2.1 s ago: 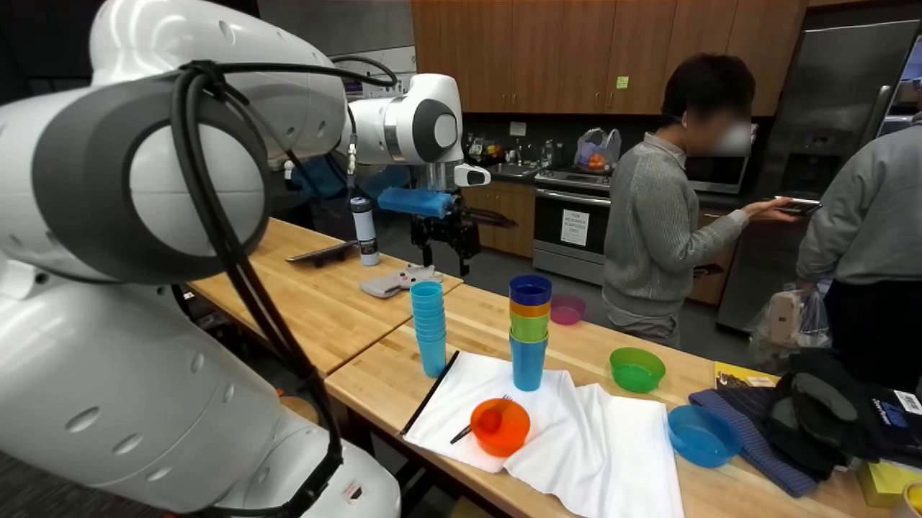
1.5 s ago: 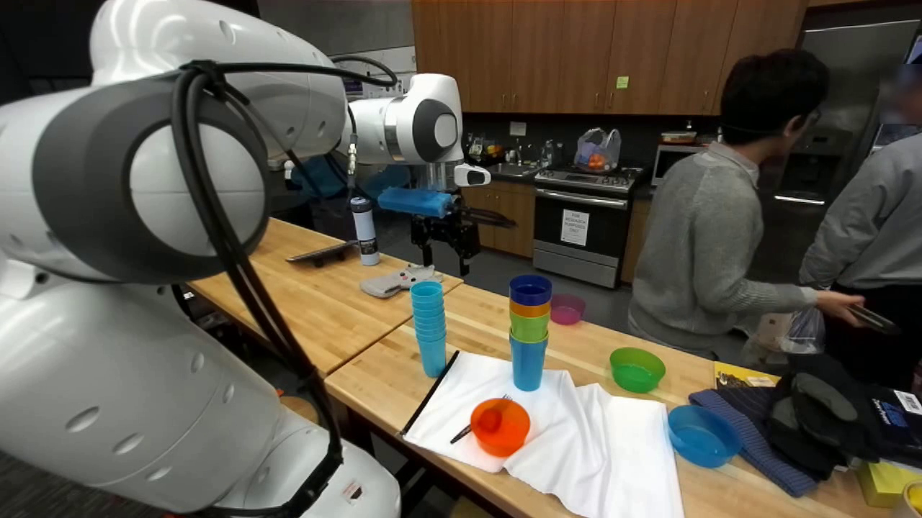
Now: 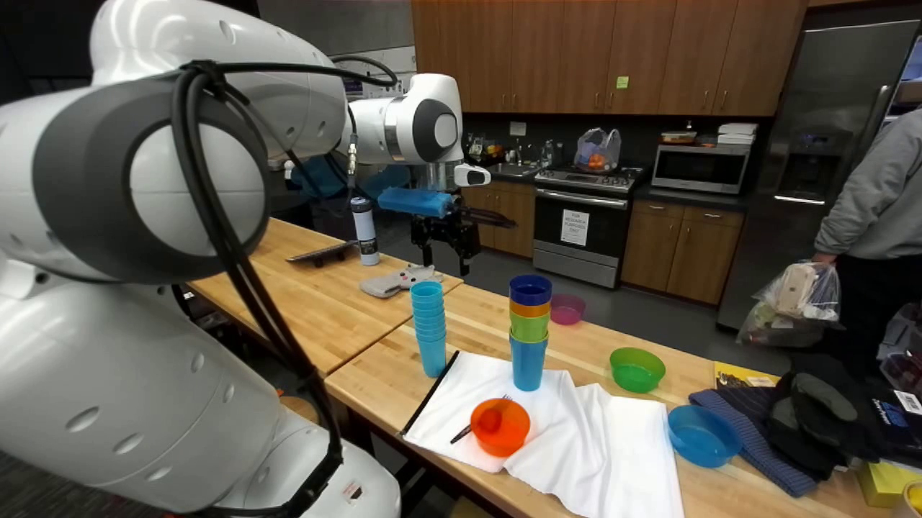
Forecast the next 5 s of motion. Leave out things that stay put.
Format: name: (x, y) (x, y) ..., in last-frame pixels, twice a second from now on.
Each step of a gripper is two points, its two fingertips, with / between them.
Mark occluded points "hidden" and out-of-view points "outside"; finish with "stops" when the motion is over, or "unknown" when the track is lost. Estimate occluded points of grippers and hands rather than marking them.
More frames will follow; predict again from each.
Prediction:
gripper: (465, 276)/(432, 268) (465, 277)/(432, 268) (470, 271)/(436, 263) (474, 267)/(440, 259) (488, 270)/(455, 260) (514, 274)/(481, 260) (546, 277)/(510, 262) (592, 284)/(550, 270) (588, 272)/(543, 266) (584, 283)/(538, 278) (590, 291)/(543, 285)

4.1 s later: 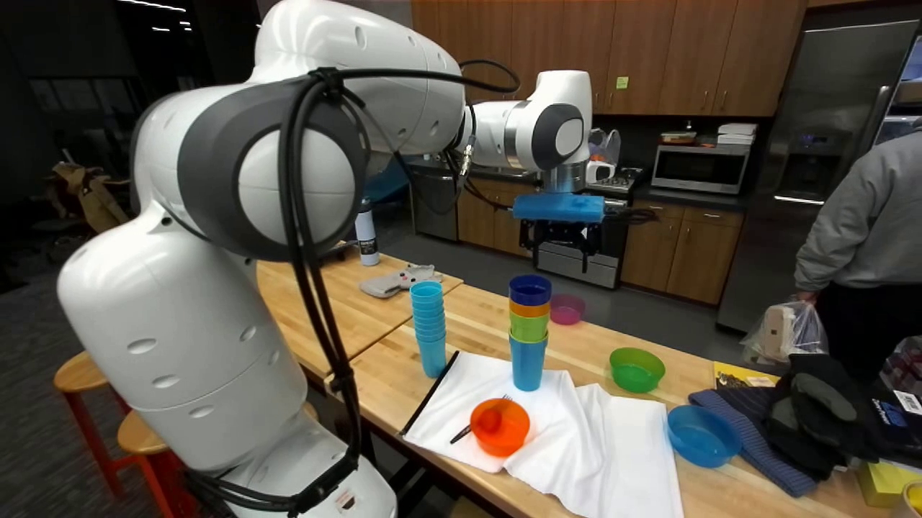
gripper: (584, 272)/(539, 268) (587, 286)/(540, 281) (589, 291)/(542, 287) (580, 295)/(534, 292) (577, 305)/(531, 302) (577, 311)/(531, 307) (580, 288)/(534, 286) (576, 259)/(534, 259) stops

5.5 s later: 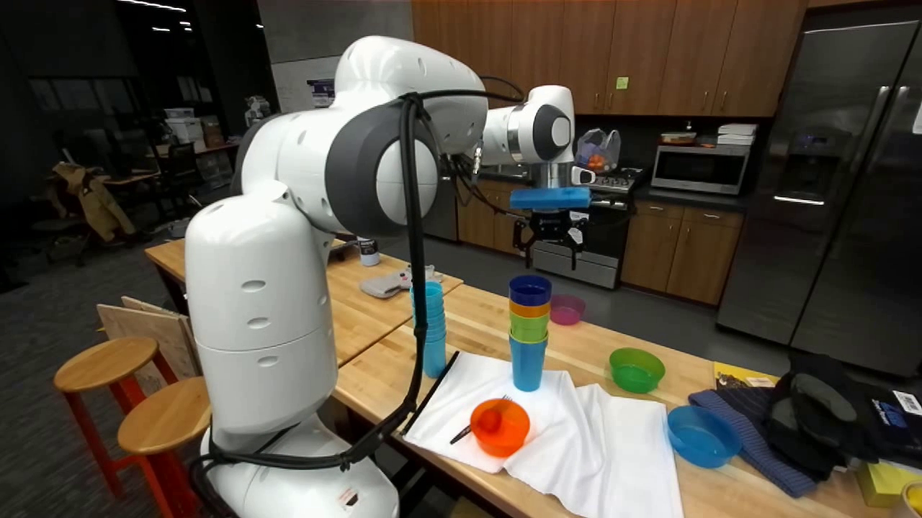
gripper: (573, 270)/(531, 269) (575, 270)/(533, 269) (575, 293)/(531, 290) (586, 317)/(539, 310) (584, 306)/(537, 302) (572, 287)/(529, 286) (576, 290)/(533, 289) (579, 291)/(536, 291) (579, 292)/(536, 292) (577, 293)/(535, 294) (565, 297)/(544, 298)

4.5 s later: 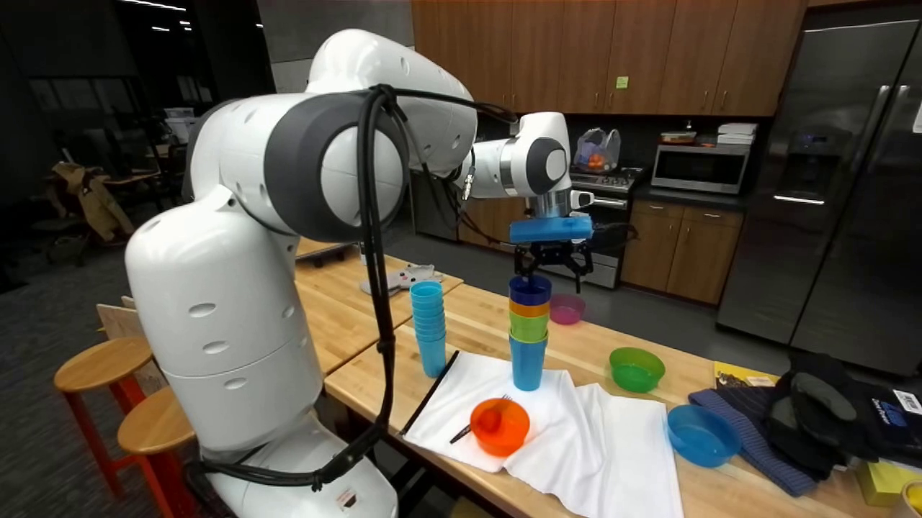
dark blue plastic cup: (529, 307) (529, 307) (529, 306) (529, 304) (529, 299) (533, 295) (535, 290) (535, 286) (536, 278) (536, 267) (530, 252)
gripper: (578, 293)/(535, 294) (566, 297)/(543, 297) (555, 297)/(552, 297) (551, 293)/(549, 293) (550, 285)/(548, 285) (553, 281)/(551, 281) (557, 277)/(555, 277) (557, 270)/(555, 270) (558, 263)/(556, 263) (558, 248)/(556, 248) (552, 231)/(550, 231)

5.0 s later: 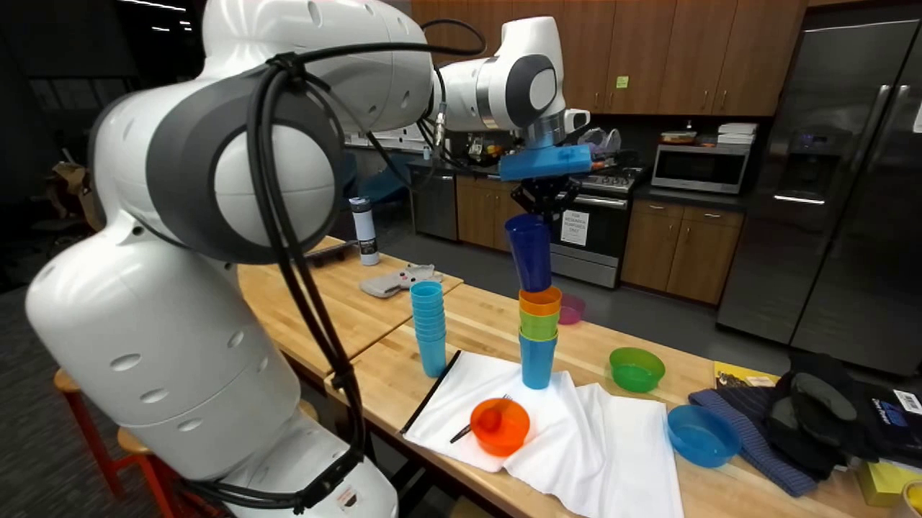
dark blue plastic cup: (530, 252) (520, 244) (511, 243) (507, 251) (515, 238) (545, 232) (573, 266) (578, 314) (581, 348) (598, 386) (611, 395)
gripper: (552, 231)/(550, 231) (545, 216)/(542, 217) (530, 221)/(528, 221) (526, 232)/(524, 232) (535, 216)/(533, 216) (568, 197)/(566, 197) (606, 252)/(603, 252) (607, 299)/(604, 298) (611, 336)/(609, 335) (628, 367)/(625, 366) (647, 385)/(644, 385)

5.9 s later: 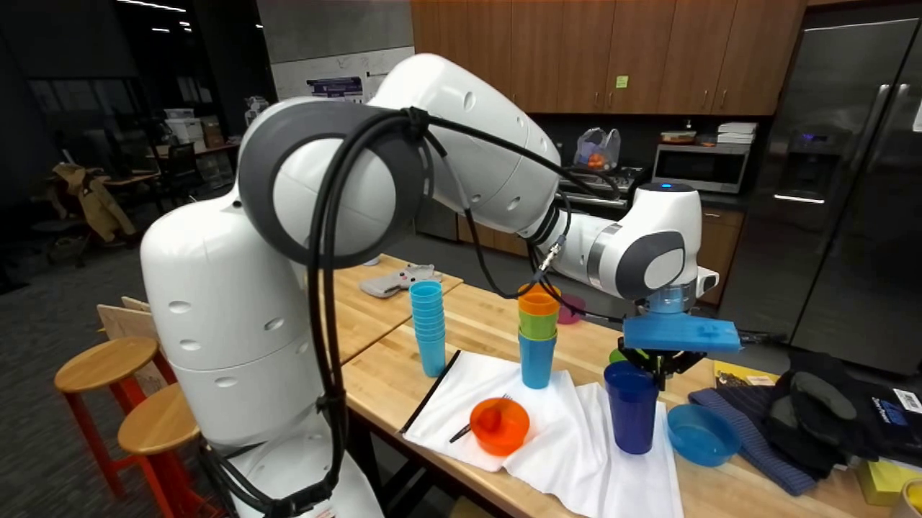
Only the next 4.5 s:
dark blue plastic cup: (632, 406) (636, 414) (642, 421) (648, 430) stops
gripper: (661, 389)/(658, 388) (666, 399)/(663, 399) (672, 406)/(668, 406) (683, 412)/(664, 409) (684, 412)/(662, 408) (718, 395)/(665, 392) (710, 346)/(650, 350) (659, 319)/(608, 313) (644, 318)/(597, 306) (637, 319)/(590, 308)

